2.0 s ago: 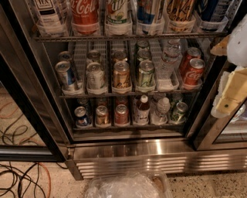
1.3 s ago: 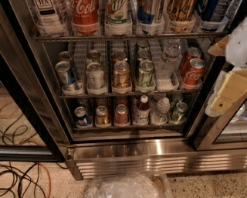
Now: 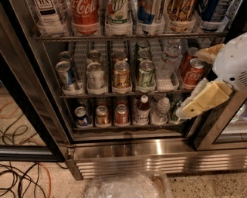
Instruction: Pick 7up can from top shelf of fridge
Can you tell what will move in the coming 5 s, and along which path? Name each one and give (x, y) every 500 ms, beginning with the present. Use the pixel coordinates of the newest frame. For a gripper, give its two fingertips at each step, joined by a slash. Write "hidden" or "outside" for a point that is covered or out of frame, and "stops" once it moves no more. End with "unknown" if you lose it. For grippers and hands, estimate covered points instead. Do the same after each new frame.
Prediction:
robot gripper: (178, 114)/(196, 54) (175, 111)/(198, 54) (166, 108)/(194, 53) (154, 103)/(188, 51) (142, 99)/(182, 49) (137, 96)/(179, 51) (122, 89)/(173, 51) (115, 80)/(170, 46) (108, 72)/(168, 42) (114, 62)/(177, 37) (120, 52)/(186, 32)

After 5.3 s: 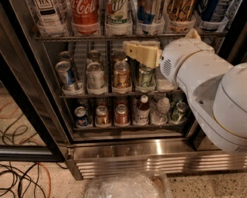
robot gripper: (124, 45)/(192, 29) (119, 48)/(188, 32) (117, 61)/(186, 43) (111, 58)/(181, 39) (96, 56)/(169, 39) (82, 55)/(160, 40) (81, 55)/(159, 38) (80, 52)/(158, 33) (82, 47)/(159, 31) (81, 44)/(156, 27) (81, 40)/(153, 24)

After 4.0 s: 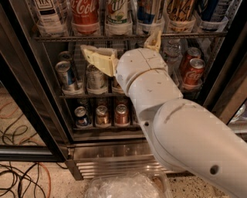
robot gripper: (82, 47)/(159, 31) (81, 44)/(156, 27) (81, 40)/(153, 24) (85, 35)/(146, 21) (90, 32)/(141, 20) (90, 31)/(139, 19) (92, 28)/(139, 17) (95, 25)/(140, 15) (96, 19)/(138, 10) (97, 13)/(135, 6) (97, 10)/(135, 4)

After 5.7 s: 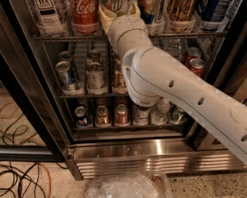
white and green 7up can: (118, 11) (117, 11) (117, 10) (117, 10) (117, 9) (118, 6) (119, 5) (118, 7) (118, 6) (117, 5) (117, 3)
robot gripper: (100, 5)/(134, 2) (101, 6)/(133, 3) (101, 6)/(133, 3) (101, 5)/(133, 2) (100, 4)/(133, 0) (99, 0)/(134, 0) stops

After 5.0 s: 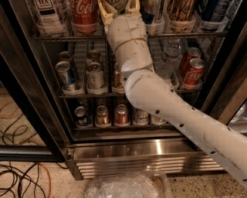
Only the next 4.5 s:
white and green 7up can: (117, 3) (117, 4) (117, 6) (119, 7) (122, 10) (121, 14) (120, 18) (113, 21) (98, 34) (89, 65)
robot gripper: (99, 0)/(136, 0) (98, 0)/(136, 0) (98, 0)/(136, 0) (100, 1)/(138, 0) (103, 5)/(142, 0) (102, 15)/(140, 3) (101, 24)/(137, 6) (95, 29)/(131, 10) (80, 47)/(115, 24) (70, 78)/(104, 53)

